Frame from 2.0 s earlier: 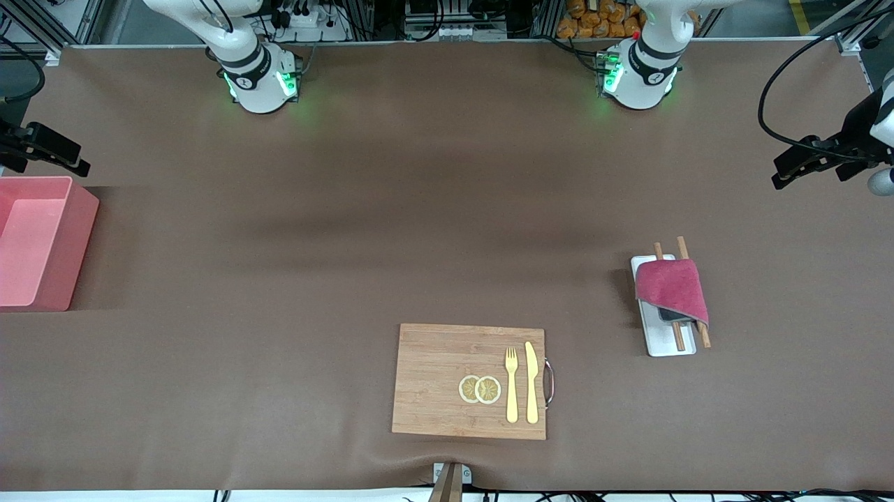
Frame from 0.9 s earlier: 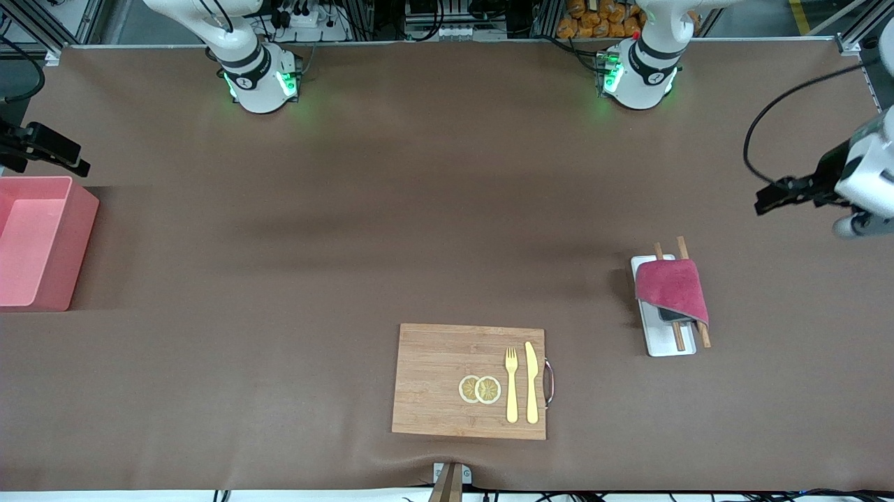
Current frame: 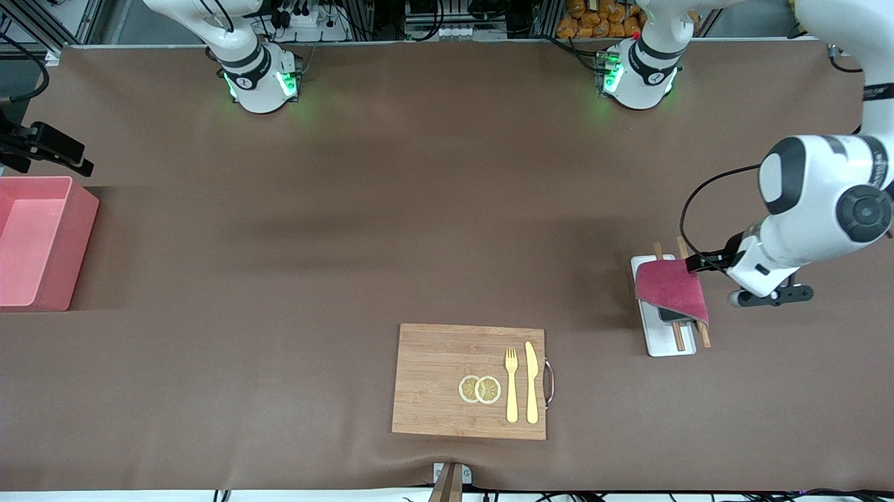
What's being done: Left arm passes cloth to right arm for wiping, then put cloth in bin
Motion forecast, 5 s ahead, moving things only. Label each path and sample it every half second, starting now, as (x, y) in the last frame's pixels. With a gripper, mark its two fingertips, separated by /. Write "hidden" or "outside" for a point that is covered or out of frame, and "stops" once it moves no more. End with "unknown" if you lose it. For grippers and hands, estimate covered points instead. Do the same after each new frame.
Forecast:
pink cloth: (672, 290) (672, 290) (672, 290) (672, 290) (674, 291) (668, 293) (612, 288) (515, 259) (467, 254) (444, 262) (422, 269)
robot's left gripper: (692, 269)/(729, 265) (684, 272)/(711, 269) (686, 273)/(702, 270) (686, 273)/(699, 271) (690, 274)/(692, 273) (687, 278)/(688, 278) (611, 269)/(612, 269) (518, 237)/(519, 237) (434, 233)/(435, 232) (408, 248)/(409, 246) (403, 254)/(403, 252)
robot's right gripper: (31, 168)/(89, 171) (41, 168)/(99, 170) (68, 173)/(126, 172) (140, 197)/(193, 190) (219, 233)/(262, 223) (245, 230)/(284, 220) (295, 213)/(335, 214) (303, 214)/(335, 238) (341, 215)/(365, 250) (358, 218)/(379, 253) (379, 227)/(398, 262)

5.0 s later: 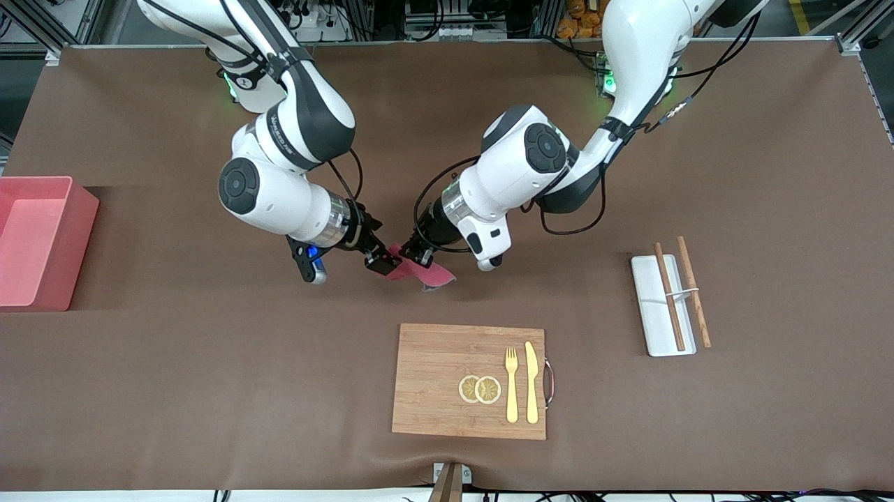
pink cloth: (422, 269) (423, 268) (412, 269) (367, 271) (311, 282) (196, 287) (122, 262) (92, 260) (146, 280) (245, 290) (208, 268)
robot's left gripper: (403, 254)/(403, 252) (403, 255)/(404, 253) (403, 256)/(404, 253) (435, 273)/(444, 241) (547, 271)/(569, 233) (669, 255)/(708, 229) (732, 247)/(779, 231) (747, 239)/(798, 227) (774, 204)/(832, 193) (775, 191)/(833, 181) (767, 188)/(825, 179)
robot's right gripper: (379, 227)/(398, 262) (390, 250)/(398, 261) (384, 260)/(384, 260) (352, 259)/(353, 259) (285, 280)/(286, 281) (153, 288)/(154, 288) (65, 260)/(66, 260) (52, 256)/(53, 256) (134, 286)/(134, 286) (234, 296)/(235, 296) (324, 273)/(324, 273)

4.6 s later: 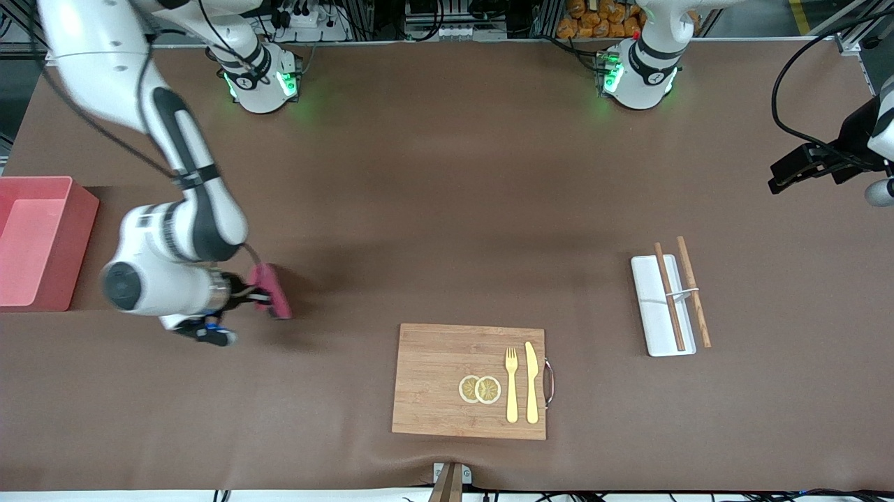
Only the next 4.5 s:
pink cloth: (270, 291) (191, 261) (112, 231) (41, 209) (5, 226) (21, 251) (27, 259) stops
robot's right gripper: (265, 293)/(266, 293) (311, 263)/(312, 263) (151, 224)/(152, 224) outside outside outside outside/(16, 233) (22, 206)/(82, 206) (45, 166)/(102, 171) (32, 142)/(87, 146)

